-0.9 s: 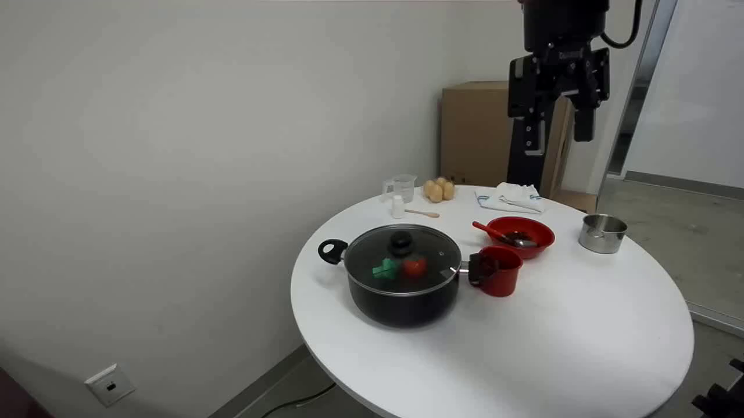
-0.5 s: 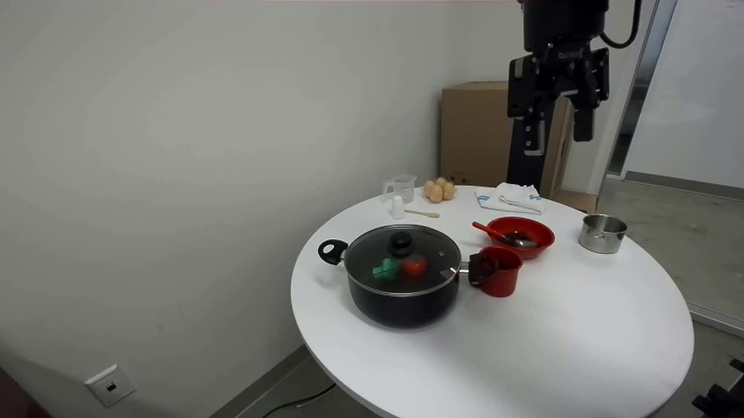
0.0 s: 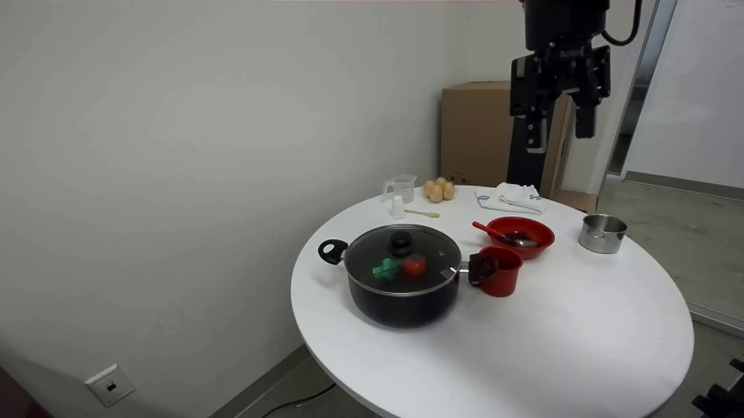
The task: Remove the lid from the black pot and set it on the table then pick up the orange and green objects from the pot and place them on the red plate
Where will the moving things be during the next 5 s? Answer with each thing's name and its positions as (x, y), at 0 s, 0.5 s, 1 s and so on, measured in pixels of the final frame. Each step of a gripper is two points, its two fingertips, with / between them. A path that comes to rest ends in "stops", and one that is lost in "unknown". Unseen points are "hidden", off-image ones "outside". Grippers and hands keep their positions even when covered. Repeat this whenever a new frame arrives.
gripper: (584, 137)/(539, 152) (528, 99)/(486, 113) (470, 147)/(431, 152) (448, 194)/(412, 199) (432, 210)/(399, 222) (432, 206)/(402, 224) (427, 206)/(398, 225) (420, 211)/(390, 229) (413, 220)/(384, 239) (420, 228)/(397, 246) (413, 231)/(399, 243)

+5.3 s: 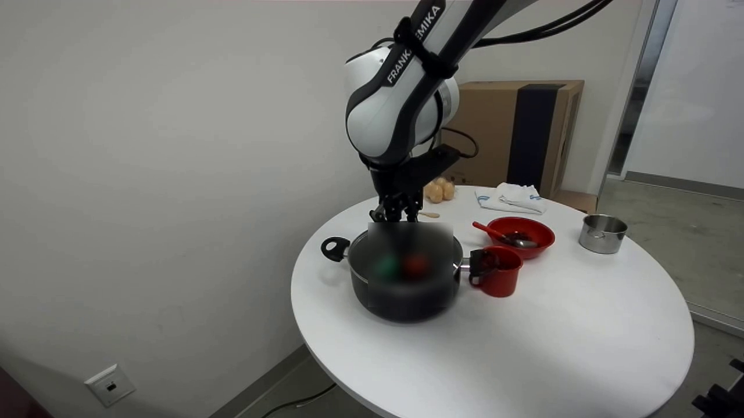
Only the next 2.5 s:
glass lid with black knob: (405, 255) (433, 247) (461, 238) (500, 236) (574, 269) (635, 311)
gripper: (413, 231)/(399, 243) (417, 209)/(403, 220) (446, 199)/(430, 209) (506, 205)/(485, 214) (578, 242)/(549, 248) (655, 287)/(618, 288)

